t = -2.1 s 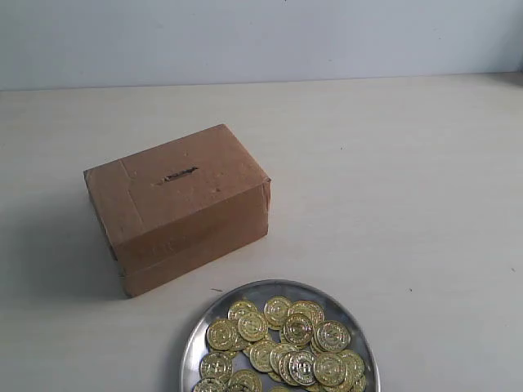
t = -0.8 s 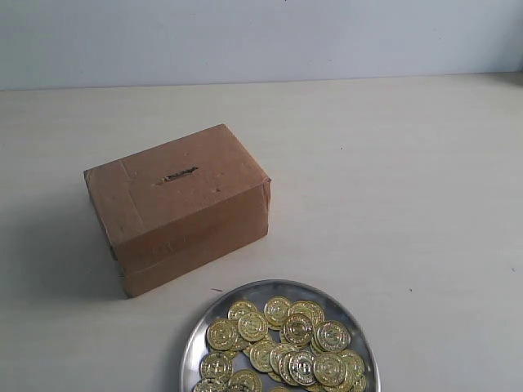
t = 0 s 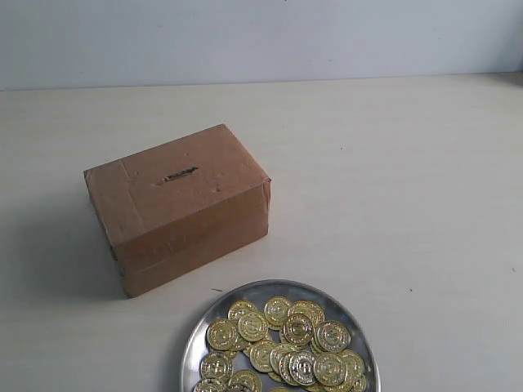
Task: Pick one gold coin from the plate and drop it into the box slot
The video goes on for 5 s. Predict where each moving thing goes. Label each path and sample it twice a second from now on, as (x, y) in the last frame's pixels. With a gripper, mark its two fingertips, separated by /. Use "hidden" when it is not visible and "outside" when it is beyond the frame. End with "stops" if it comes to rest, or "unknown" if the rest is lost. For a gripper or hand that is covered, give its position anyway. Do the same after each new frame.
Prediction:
robot's right gripper: outside (421, 266)/(421, 266) (351, 311)/(351, 311) (284, 368)/(284, 367) outside outside/(244, 388) outside/(244, 385) outside/(250, 382) outside/(252, 386) outside outside/(246, 382)

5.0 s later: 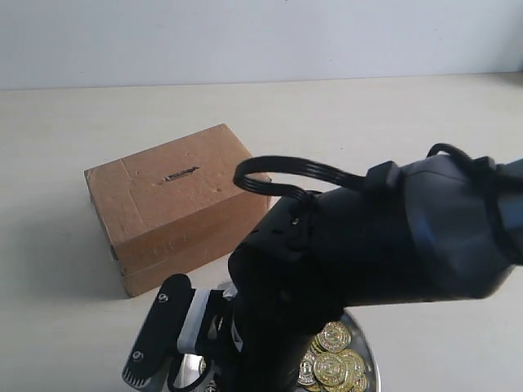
robot's left gripper: outside outside outside outside (112, 253)/(112, 252) (175, 285)/(182, 259) (201, 282)/(208, 259) (196, 281)/(209, 262) (198, 277)/(206, 265) (202, 273)/(202, 272) (200, 276)/(200, 276)
robot's right gripper: outside/(246, 382) outside/(260, 370) outside/(268, 380) outside/(238, 344) (246, 330)/(248, 275) (238, 308)/(246, 257) (218, 307)/(228, 259) (204, 298)/(216, 251) (182, 299)/(197, 252) (180, 299)/(195, 252) (205, 331)/(224, 258)

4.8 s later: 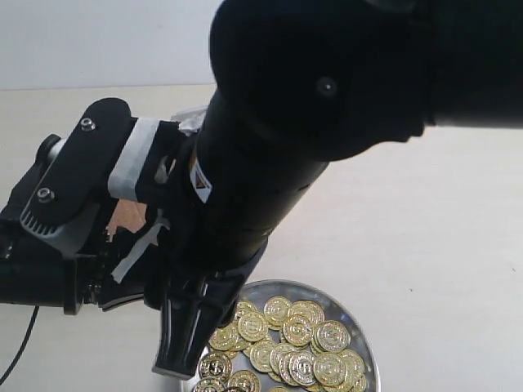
gold coin: hidden hidden (136, 144) (148, 149) (167, 158) (183, 166) hidden hidden hidden hidden hidden
robot's left gripper: (202, 275)/(202, 274) (201, 255)/(201, 255) (165, 142)/(166, 142) (171, 156)/(171, 157) (190, 173)/(191, 174) (191, 173)/(191, 174) (186, 165)/(196, 182) (183, 129)/(185, 132) (135, 10)/(135, 10) outside outside
robot's right gripper: (175, 311)/(197, 242) (273, 304)/(274, 302) (351, 356)/(351, 356) (328, 345)/(328, 344) (327, 344)/(327, 343) (327, 344)/(327, 343) (327, 344)/(327, 343) (327, 344)/(327, 344) (326, 344)/(327, 343) (332, 336)/(332, 335) (455, 180)/(456, 180)

